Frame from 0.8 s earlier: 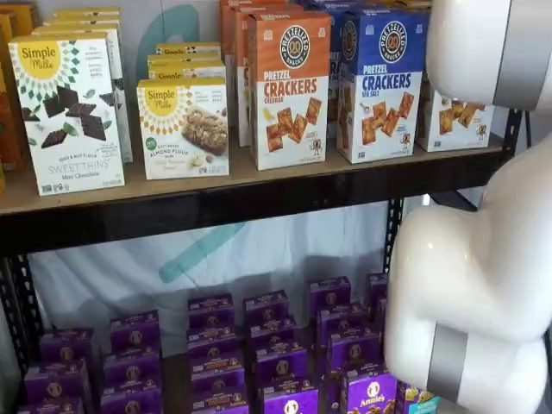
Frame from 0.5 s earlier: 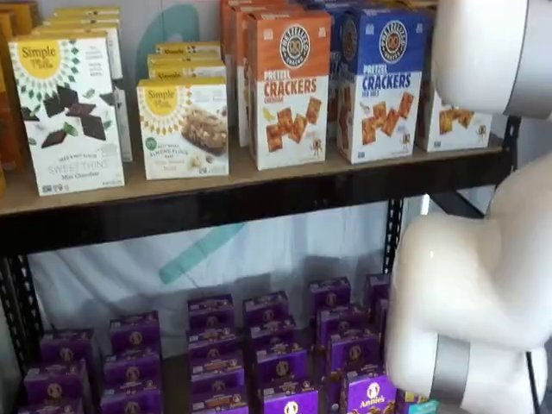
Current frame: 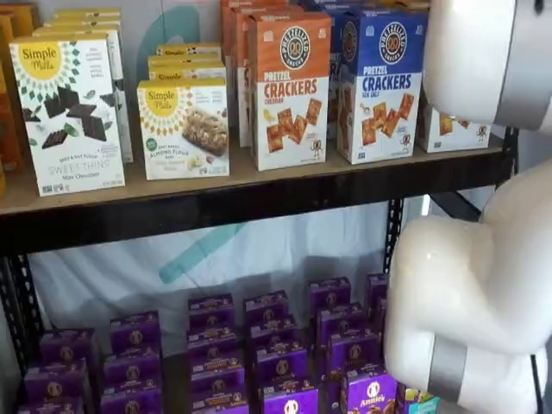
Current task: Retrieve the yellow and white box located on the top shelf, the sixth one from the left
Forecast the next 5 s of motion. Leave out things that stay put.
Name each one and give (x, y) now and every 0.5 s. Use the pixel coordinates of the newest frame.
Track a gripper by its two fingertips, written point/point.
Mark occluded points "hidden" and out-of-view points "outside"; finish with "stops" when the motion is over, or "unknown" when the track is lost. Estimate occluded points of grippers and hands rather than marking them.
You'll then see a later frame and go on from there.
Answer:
robot gripper: (461, 73)/(539, 69) (445, 78)/(523, 74) (444, 72)/(520, 68) (443, 66)/(518, 63) (442, 60)/(516, 57) (440, 58)/(514, 55) (439, 56)/(512, 53) (438, 54)/(511, 51) (438, 54)/(510, 51) (438, 54)/(508, 51) (439, 54)/(505, 51)

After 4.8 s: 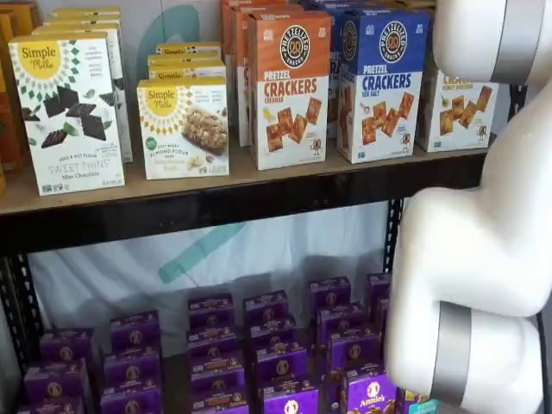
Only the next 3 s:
yellow and white pretzel cracker box: (459, 79) (460, 79) (461, 79) (462, 79) (470, 81) (484, 88) (493, 93)
robot gripper: (439, 54)/(506, 51) (439, 54)/(504, 51) (440, 54)/(502, 51) (441, 54)/(502, 51) (447, 56)/(509, 53) (460, 61)/(524, 59) (469, 65)/(535, 63)

